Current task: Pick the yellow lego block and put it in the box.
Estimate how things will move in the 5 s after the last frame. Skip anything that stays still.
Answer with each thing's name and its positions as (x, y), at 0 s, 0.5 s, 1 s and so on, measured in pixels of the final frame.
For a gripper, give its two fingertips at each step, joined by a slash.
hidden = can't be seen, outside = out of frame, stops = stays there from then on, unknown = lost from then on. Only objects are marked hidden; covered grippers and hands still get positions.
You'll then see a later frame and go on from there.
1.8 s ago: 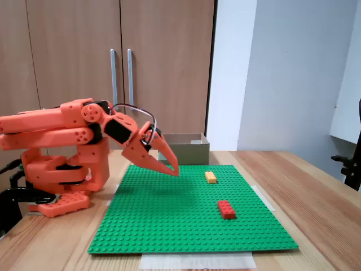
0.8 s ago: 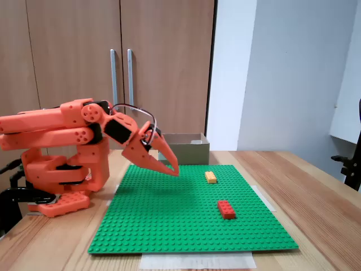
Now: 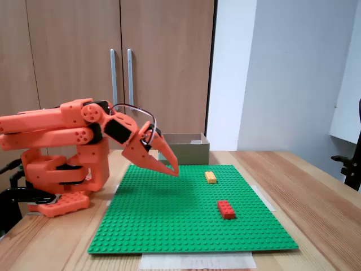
gripper: (174, 185)/(174, 185) (174, 185)/(174, 185) (174, 185)/(174, 185) (174, 185)/(174, 185) (174, 185)/(174, 185) (174, 185)/(174, 185) (171, 186)/(171, 186) (174, 163)/(175, 162) (194, 165)/(194, 165) (205, 170)/(208, 169) (209, 160)/(213, 158)

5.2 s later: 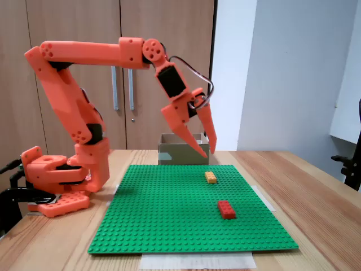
yellow lego block: (210, 177) (210, 177) (210, 177) (210, 177) (210, 177) (210, 177) (210, 177) (209, 178) (211, 167) (203, 138) (170, 108)
gripper: (209, 157)/(213, 155) (202, 150)/(205, 148) (208, 160)/(215, 158) (207, 171)/(224, 169) (204, 177)/(220, 175) (205, 179)/(220, 178) (204, 180)/(214, 179) (205, 181)/(212, 180) (208, 170)/(215, 169) (200, 141)/(207, 138) (166, 110)/(171, 107)

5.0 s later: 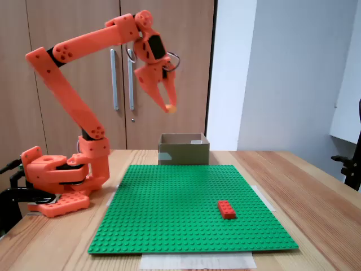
yellow lego block: (170, 108) (177, 112) (182, 142) hidden hidden hidden hidden hidden hidden hidden hidden
gripper: (166, 110)/(171, 107) (174, 113)/(177, 111) (179, 143)/(182, 141) (180, 155)/(183, 153) (183, 137)/(189, 132) (185, 105)/(190, 99) (193, 115)/(196, 110) (179, 151)/(179, 151) (174, 177)/(174, 177) (172, 185)/(172, 185) (171, 186)/(171, 186)

